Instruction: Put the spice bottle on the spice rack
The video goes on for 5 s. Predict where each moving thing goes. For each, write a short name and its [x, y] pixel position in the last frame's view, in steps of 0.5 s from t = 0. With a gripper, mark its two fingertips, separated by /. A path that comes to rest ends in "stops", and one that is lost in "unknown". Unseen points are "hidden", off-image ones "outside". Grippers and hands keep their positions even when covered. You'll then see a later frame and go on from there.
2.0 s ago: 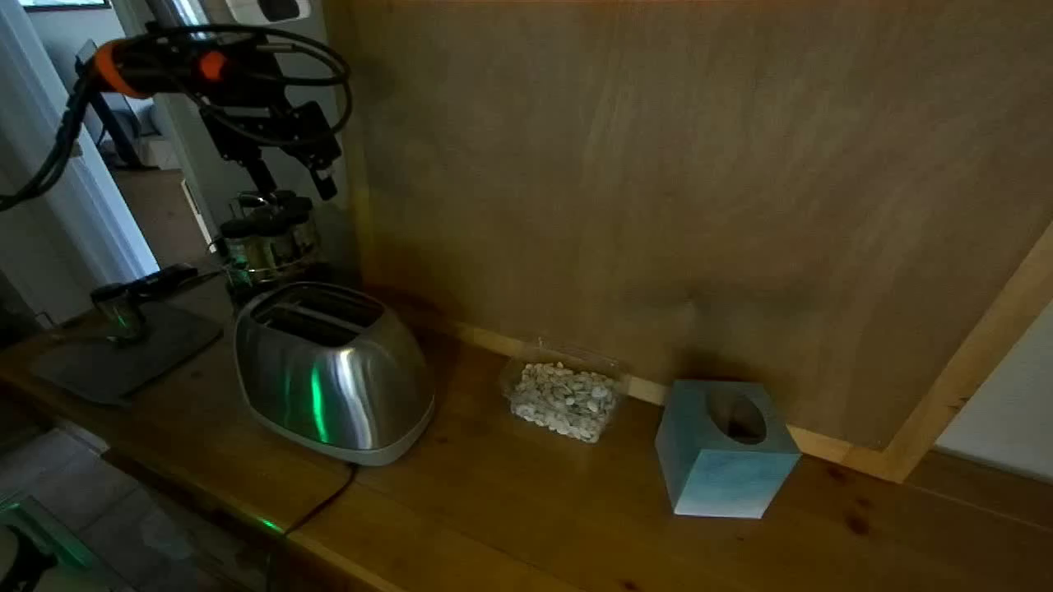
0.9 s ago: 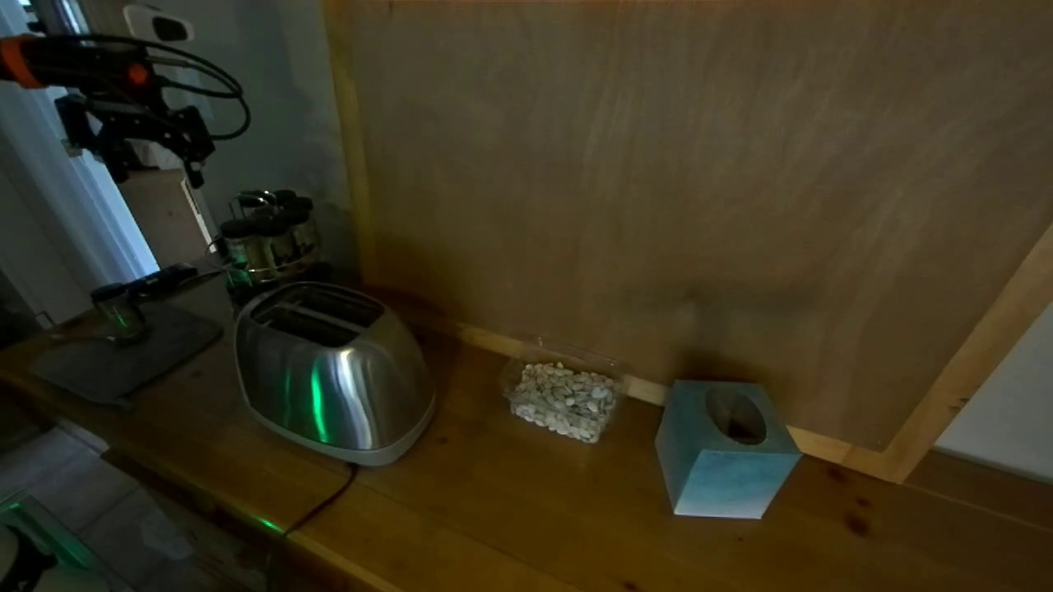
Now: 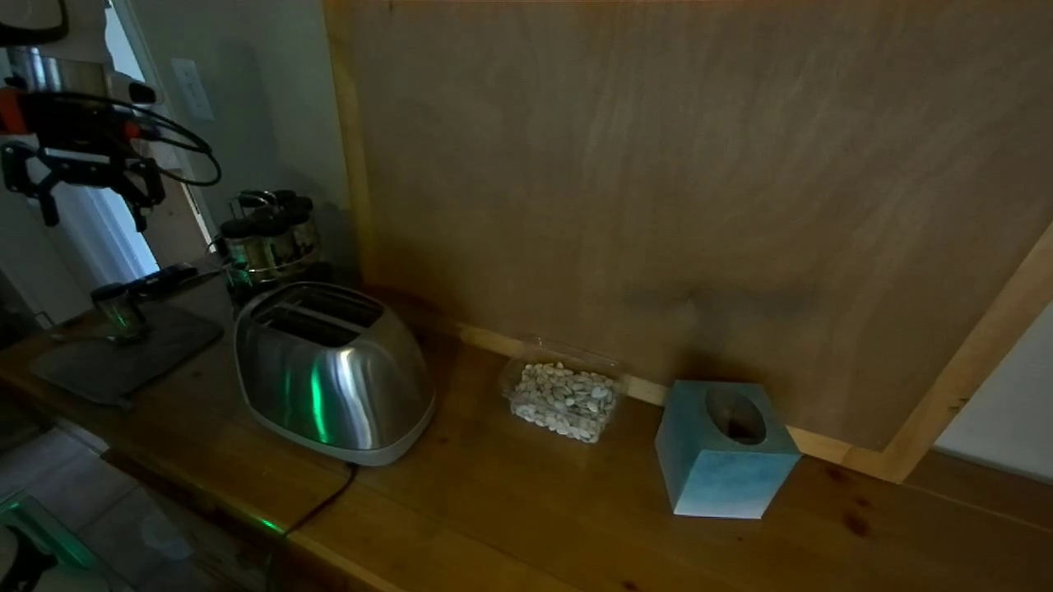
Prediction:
gripper: [141, 229]/[61, 224] [100, 245]/[16, 248] [107, 257]/[31, 269] [119, 268]/[47, 280] [122, 282]/[51, 295] [127, 282]/[58, 295] [128, 282]/[60, 296] [130, 282]/[61, 297] [132, 281]/[64, 296] stops

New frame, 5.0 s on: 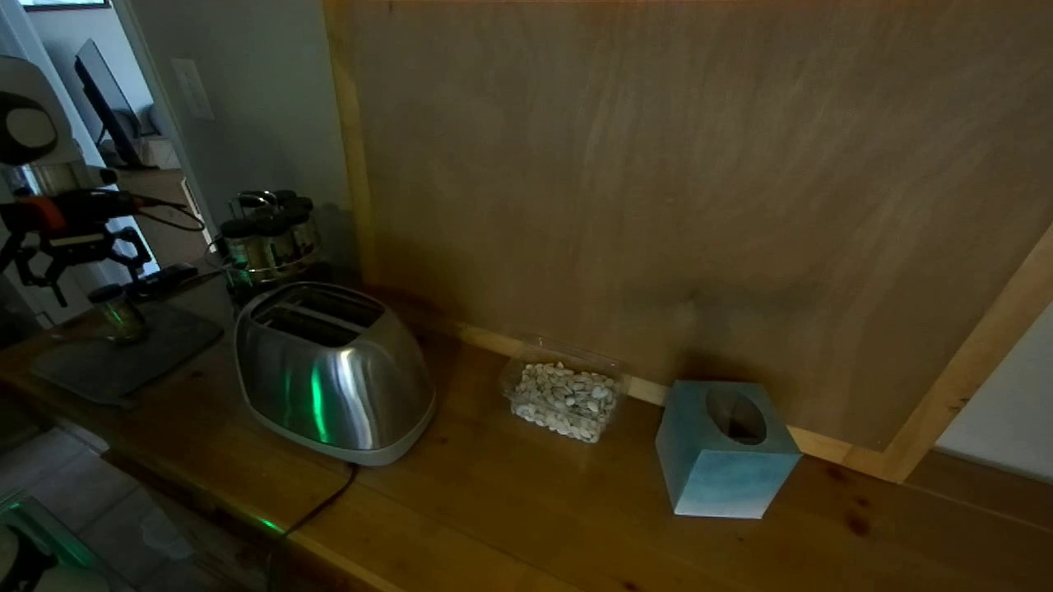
spice bottle with black cap: [117, 312] [117, 312] [117, 307] [117, 279] [119, 246] [129, 233] [151, 207] [175, 201] [193, 210] [211, 222] [221, 227]
gripper: [136, 286]/[68, 302] [139, 286]/[80, 301] [132, 296]/[97, 305] [129, 263]/[93, 272] [131, 224]/[94, 232] [138, 219]/[101, 226] [158, 181]/[122, 188] [185, 177]/[151, 181] [204, 188]/[172, 193] [224, 196]/[194, 202] [229, 208]/[199, 213]

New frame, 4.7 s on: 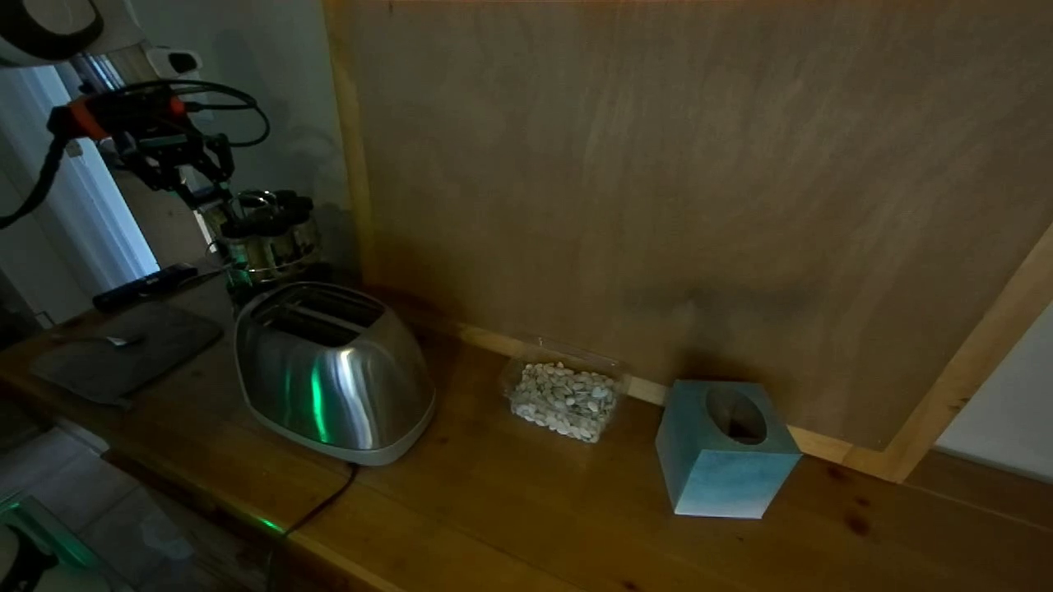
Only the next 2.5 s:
spice bottle with black cap: [219, 227] [224, 226] [229, 226] [236, 224] [244, 222] [245, 222]
gripper: [228, 201]/[198, 207] [231, 212]/[201, 217] [237, 212]/[192, 219] [228, 193]/[172, 203] [209, 167]/[153, 180] [180, 141]/[125, 153]

